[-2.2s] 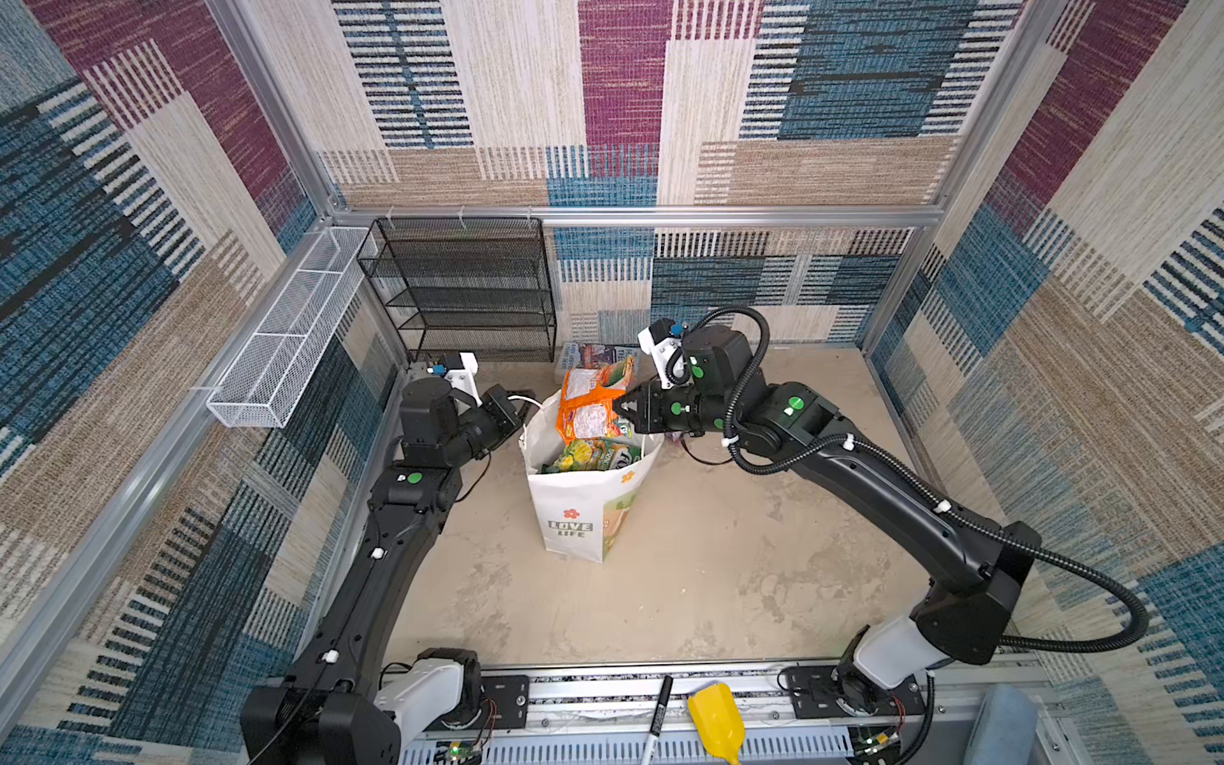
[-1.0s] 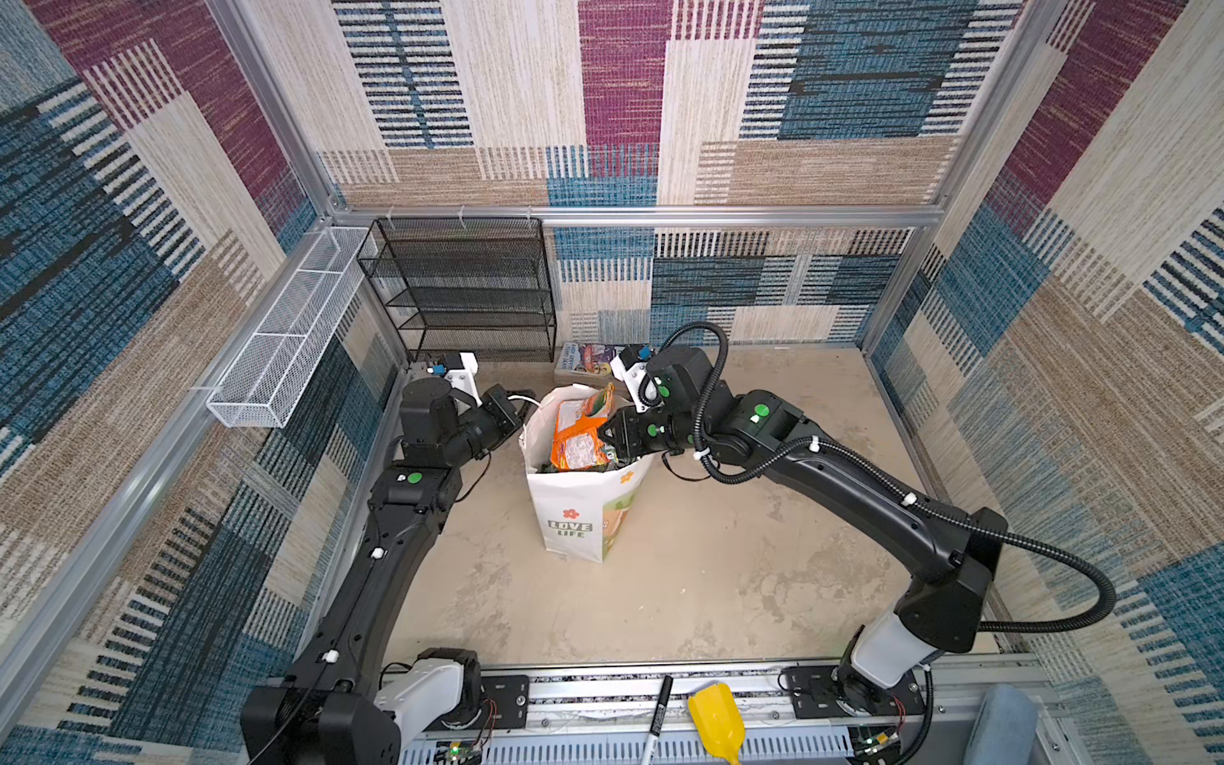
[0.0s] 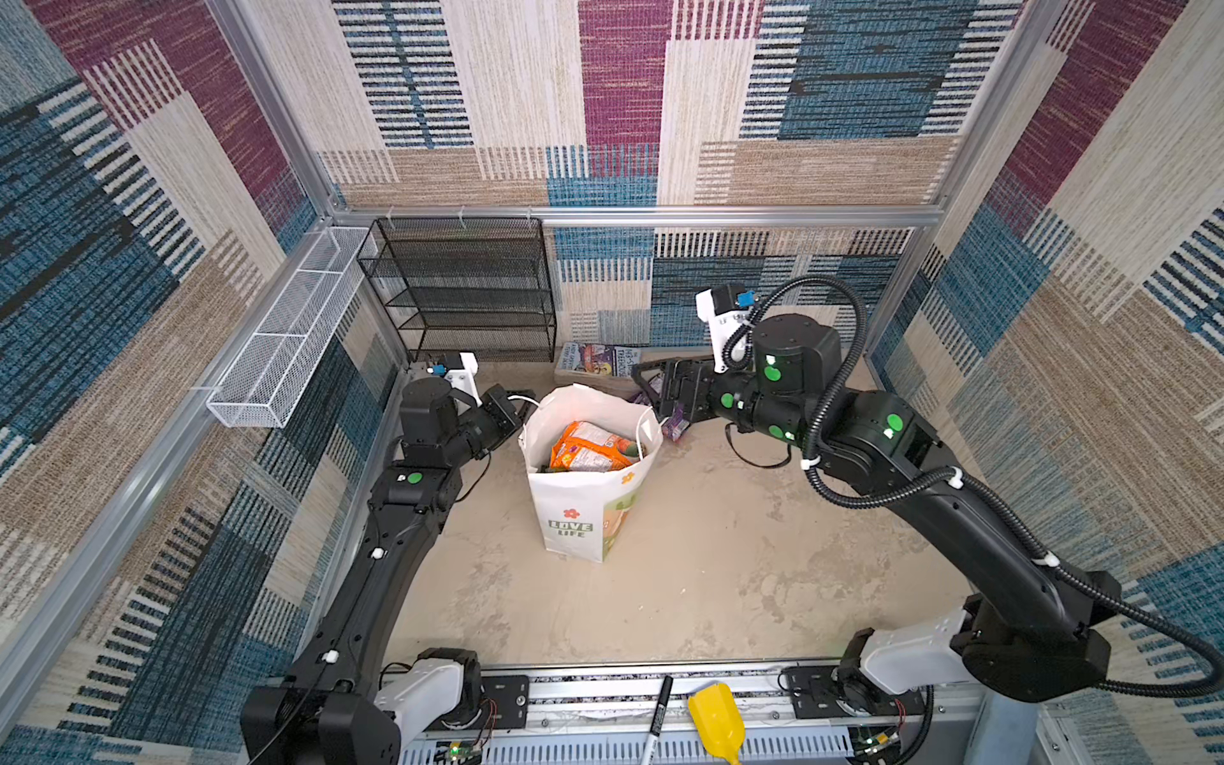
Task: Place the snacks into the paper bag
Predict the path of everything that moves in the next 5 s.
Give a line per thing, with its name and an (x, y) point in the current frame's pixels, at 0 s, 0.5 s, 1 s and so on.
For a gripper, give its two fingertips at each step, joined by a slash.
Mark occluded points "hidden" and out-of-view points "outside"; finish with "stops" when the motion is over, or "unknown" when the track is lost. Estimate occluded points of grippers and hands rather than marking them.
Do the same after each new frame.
purple snack packet: (665, 407) (665, 407) (665, 407) (665, 407) (663, 406) (662, 405) (666, 405) (687, 410) (713, 403) (706, 360) (630, 364)
robot's right gripper: (635, 369)/(681, 365) (719, 375)/(761, 389) (710, 416)/(742, 435) (689, 431)/(713, 449) (678, 426)/(695, 442) (670, 424)/(679, 435) (676, 435)/(677, 436) (693, 412)/(694, 413) (722, 388)/(723, 389) (739, 333)/(740, 333) (645, 332)/(646, 333)

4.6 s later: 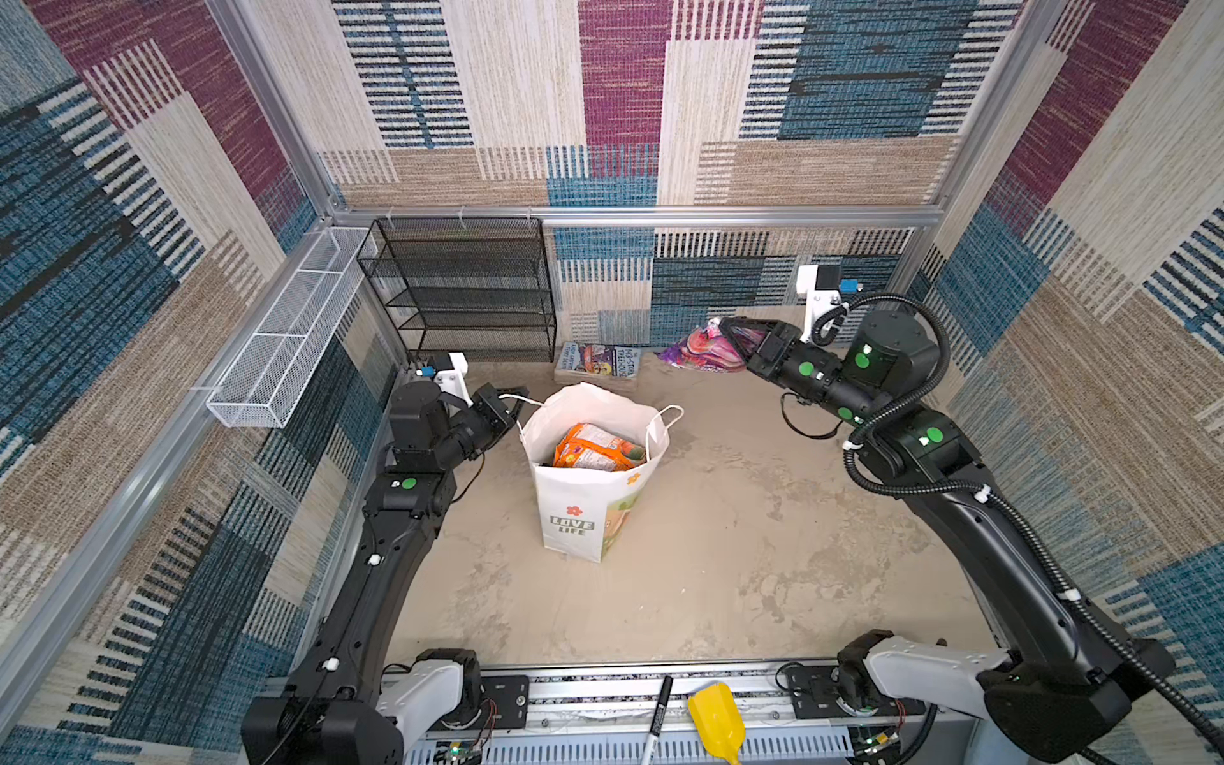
purple snack packet: (702, 348) (604, 369) (594, 388) (590, 403) (598, 413) (599, 433) (605, 436) (606, 436) (603, 440) (599, 445) (596, 448)
robot's right gripper: (721, 323)/(721, 323) (623, 342)/(624, 343) (594, 380)/(595, 380) (599, 378)/(600, 379) (602, 387)/(603, 387) (558, 433)/(577, 437) (563, 372)/(588, 374) (601, 385)/(603, 385) (594, 444)/(599, 442) (568, 409)/(602, 403) (647, 443)/(690, 441)

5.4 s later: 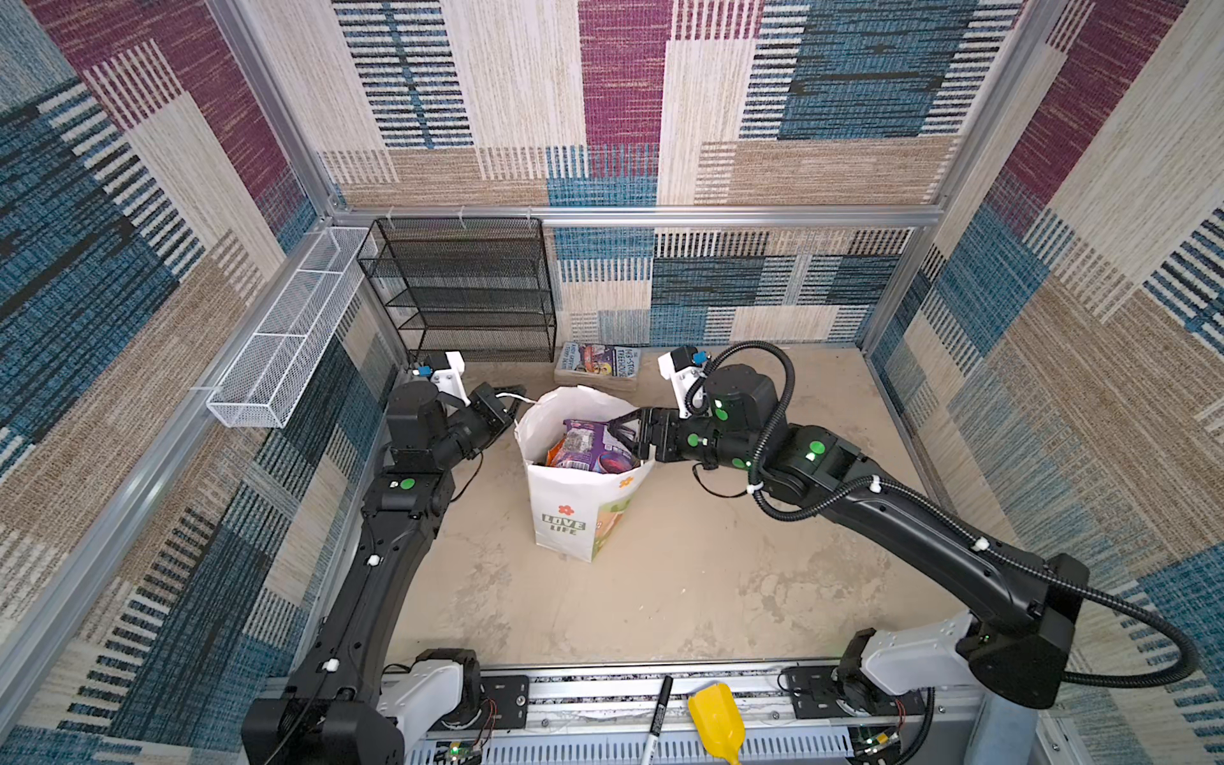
white paper bag: (581, 469) (582, 464) (613, 483) (625, 501) (631, 472) (630, 442) stops
orange snack packet: (579, 457) (576, 452) (598, 469) (610, 490) (616, 463) (615, 433) stops
purple snack packet: (595, 448) (589, 440) (610, 456) (622, 476) (627, 449) (626, 420) stops
robot's left gripper: (522, 389)/(523, 388) (523, 389)/(524, 388) (553, 419)/(568, 411) (513, 458)/(551, 447) (540, 430)/(560, 424) (548, 417)/(579, 407) (547, 432)/(582, 421) (532, 432)/(578, 427) (540, 419)/(587, 415) (541, 412)/(589, 418) (550, 404)/(587, 409)
robot's right gripper: (611, 425)/(643, 425) (617, 402)/(618, 402) (693, 387)/(694, 387) (696, 404)/(696, 404) (684, 375)/(685, 375) stops

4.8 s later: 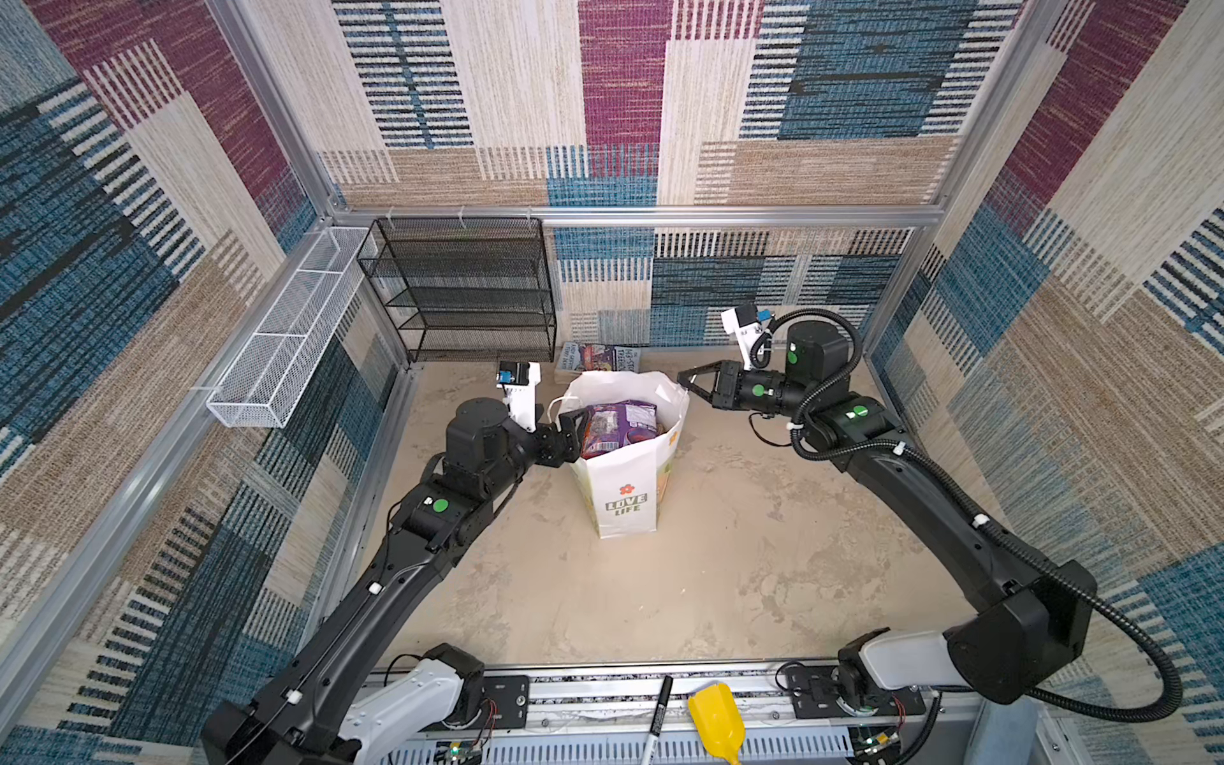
robot's left gripper: (543, 407)/(587, 412) (562, 402)/(577, 404) (571, 389)/(573, 390) (578, 375)/(580, 375) (578, 396)/(580, 396) (566, 402)/(582, 400) (518, 402)/(569, 397) (444, 460)/(492, 430) (429, 505)/(473, 474) (436, 489)/(485, 475) (441, 470)/(490, 460)
robot's right gripper: (678, 377)/(678, 377) (681, 382)/(682, 382) (677, 358)/(678, 358) (673, 346)/(673, 346) (680, 373)/(681, 373) (684, 373)/(706, 376) (722, 350)/(758, 357) (814, 339)/(864, 360) (812, 424)/(859, 441) (810, 442)/(859, 456) (790, 447)/(838, 449)

